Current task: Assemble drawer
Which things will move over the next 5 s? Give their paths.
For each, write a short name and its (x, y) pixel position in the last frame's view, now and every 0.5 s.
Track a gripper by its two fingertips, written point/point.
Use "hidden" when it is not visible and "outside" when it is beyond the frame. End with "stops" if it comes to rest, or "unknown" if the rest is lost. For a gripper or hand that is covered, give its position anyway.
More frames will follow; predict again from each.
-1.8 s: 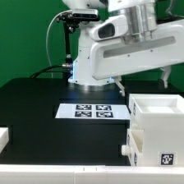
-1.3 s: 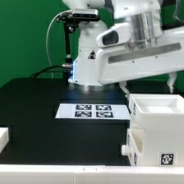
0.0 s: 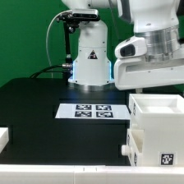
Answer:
gripper: (151, 104)/(182, 102) (151, 105)/(181, 102) (137, 103)/(167, 102) (140, 103)/(170, 102) (144, 114)/(174, 114) (141, 119)/(171, 119) (144, 125)/(173, 124) (143, 124)/(173, 123) (142, 121)/(171, 119) (142, 122)/(171, 120) (141, 125)/(169, 124)

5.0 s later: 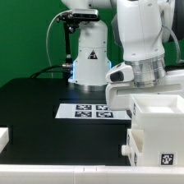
white drawer tray with knob: hidden hidden hidden hidden (129, 111) (114, 125) (112, 126) stops
gripper: (141, 125)/(169, 124) (142, 125)/(170, 124) (153, 124)/(159, 124) (151, 121)/(158, 120) (119, 98)/(126, 97) (115, 92)/(121, 91) (106, 97)/(110, 97) (100, 89)/(130, 84) (103, 91)/(134, 87) (102, 108)/(131, 102) (110, 106)/(124, 104)

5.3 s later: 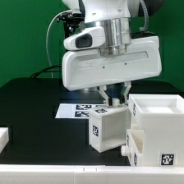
white drawer tray with knob: (112, 126) (90, 120) (78, 116) (72, 114) (66, 115) (61, 116) (49, 119) (37, 121) (37, 125) (39, 132) (39, 132)
gripper: (112, 105)/(120, 103) (79, 95)/(86, 94) (80, 95)/(86, 93) (68, 92)/(73, 90) (67, 93)/(73, 91) (63, 94)/(69, 92) (43, 98)/(49, 96) (26, 100)/(32, 98) (19, 105)/(26, 103) (11, 108)/(34, 100) (9, 108)/(35, 100)

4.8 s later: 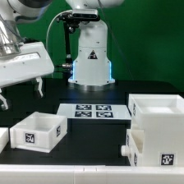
gripper: (10, 108)/(35, 100) (18, 108)/(41, 103) (30, 111)/(51, 106) (35, 112)/(55, 105) (38, 114)/(58, 104) (36, 109)/(52, 104) (35, 110)/(52, 105) (35, 111)/(53, 106) (34, 111)/(52, 106) (28, 114)/(43, 109) (33, 115)/(48, 109)

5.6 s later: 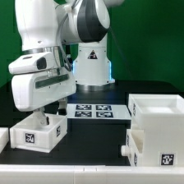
white drawer tray with knob: (39, 132) (39, 131) (34, 128) (34, 130) (34, 130) (34, 130) (34, 130) (36, 126) (54, 120) (71, 117) (82, 122)
gripper: (45, 125)/(60, 117) (48, 122)/(53, 120) (42, 121)/(43, 121) (42, 121)/(43, 121) (37, 124)/(47, 118) (30, 124)/(40, 117) (32, 123)/(39, 118) (37, 121)/(38, 120) (62, 111)/(62, 110) (62, 111)/(62, 111) (76, 116)/(76, 115)

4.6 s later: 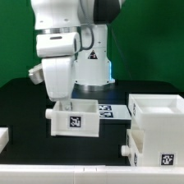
white drawer tray with knob: (74, 118) (84, 123) (96, 125) (109, 126) (115, 128) (119, 131) (128, 132) (134, 132) stops
gripper: (66, 111)/(66, 110) (76, 116)/(76, 115) (84, 115)/(84, 115) (95, 117)/(95, 116) (101, 120)/(101, 119) (103, 120)/(103, 119) (111, 123)/(111, 122) (117, 122)/(117, 122) (111, 109)/(107, 98) (89, 111)/(87, 98) (100, 125)/(97, 110)

